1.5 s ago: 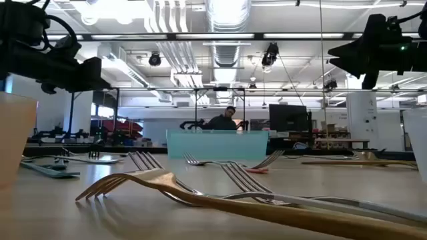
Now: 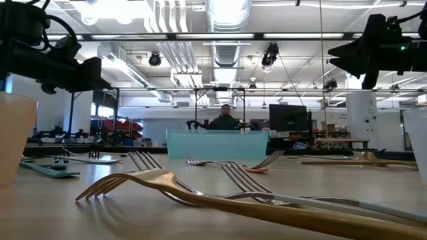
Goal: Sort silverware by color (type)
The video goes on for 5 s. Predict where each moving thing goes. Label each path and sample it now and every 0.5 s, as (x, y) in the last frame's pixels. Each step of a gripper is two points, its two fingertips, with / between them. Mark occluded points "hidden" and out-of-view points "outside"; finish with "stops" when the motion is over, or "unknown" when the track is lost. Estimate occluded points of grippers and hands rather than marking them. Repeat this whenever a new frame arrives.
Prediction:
robot's right gripper: (323, 62)/(325, 68) (323, 62)/(325, 69) (323, 62)/(325, 68) (323, 62)/(325, 69) (323, 62)/(325, 68) (323, 62)/(325, 68) (323, 62)/(325, 68) (324, 58)/(326, 65) (325, 54)/(326, 61) (335, 92)/(342, 95) (345, 118)/(352, 117)

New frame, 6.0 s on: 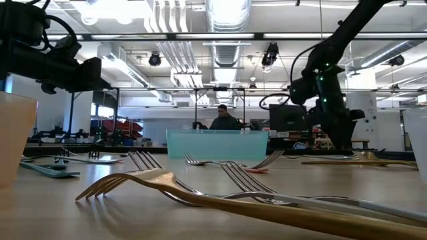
silver fork with teal handle: (337, 157) (337, 157) (331, 151) (314, 132) (264, 109) (232, 123) (236, 151) stops
robot's right gripper: (340, 146)/(346, 145) (342, 152)/(346, 149) (343, 155)/(344, 155) (325, 137)/(325, 137) (262, 100)/(262, 100) (229, 114)/(229, 114) (258, 101)/(261, 102) (322, 123)/(324, 120) (336, 144)/(340, 143) (334, 149)/(338, 148) (328, 151)/(333, 150)

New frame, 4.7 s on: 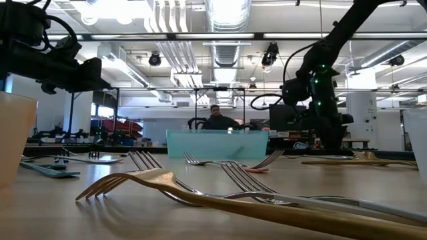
silver fork with orange handle: (332, 157) (332, 157) (332, 157) (330, 152) (337, 113) (381, 60) (423, 58) hidden hidden hidden hidden
robot's right gripper: (331, 151)/(336, 149) (327, 152)/(332, 151) (333, 164)/(336, 162) (328, 155)/(328, 155) (324, 107)/(324, 107) (423, 49)/(422, 50) outside outside outside (334, 102)/(337, 104) (326, 144)/(329, 145)

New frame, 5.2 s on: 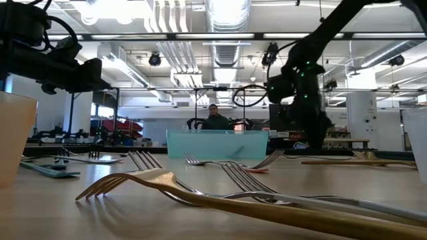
silver fork with teal handle: (315, 157) (315, 157) (315, 157) (281, 118) (231, 113) (226, 130) (224, 139) (225, 145) (225, 150) stops
robot's right gripper: (314, 149)/(317, 149) (308, 156)/(310, 156) (309, 155)/(310, 155) (273, 112)/(273, 112) (229, 108)/(229, 108) (225, 130)/(225, 130) (222, 126)/(223, 126) (279, 116)/(279, 116) (318, 116)/(319, 117) (359, 132)/(360, 133) (369, 136)/(369, 137)

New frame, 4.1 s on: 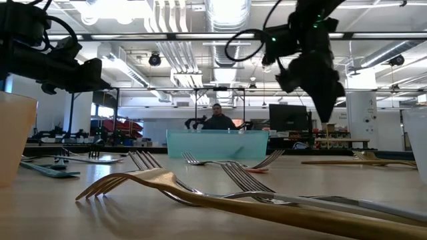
gold fork: (360, 163) (360, 163) (360, 163) (360, 163) (360, 163) (360, 163) (346, 155) (332, 148) (318, 140) (309, 124) (301, 107)
robot's right gripper: (326, 119)/(327, 120) (356, 135)/(357, 136) (373, 137)/(373, 139) (367, 140)/(366, 142) (377, 154)/(376, 154) (375, 161)/(373, 161) (378, 171)/(377, 171) (372, 166)/(372, 166) (319, 138)/(319, 138) (304, 107)/(304, 108) (300, 98)/(300, 98)

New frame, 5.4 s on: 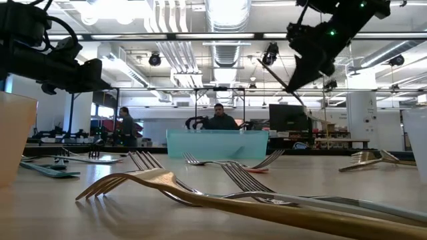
gold fork: (294, 94) (277, 78) (270, 72) (269, 71) stops
robot's left gripper: (105, 88)/(110, 87) (105, 88)/(110, 87) (105, 87)/(110, 86) (105, 86)/(110, 84) (93, 87)/(98, 83) (127, 33)/(126, 27) (189, 56)/(191, 51) (212, 67)/(218, 64) (231, 47)/(236, 38) (259, 54)/(266, 46) (254, 57)/(261, 49)
robot's right gripper: (286, 89)/(286, 89) (267, 70)/(267, 70) (267, 69)/(267, 69) (265, 68)/(266, 68) (263, 65)/(264, 65) (262, 63)/(262, 63) (262, 63)/(262, 63) (263, 65)/(263, 65) stops

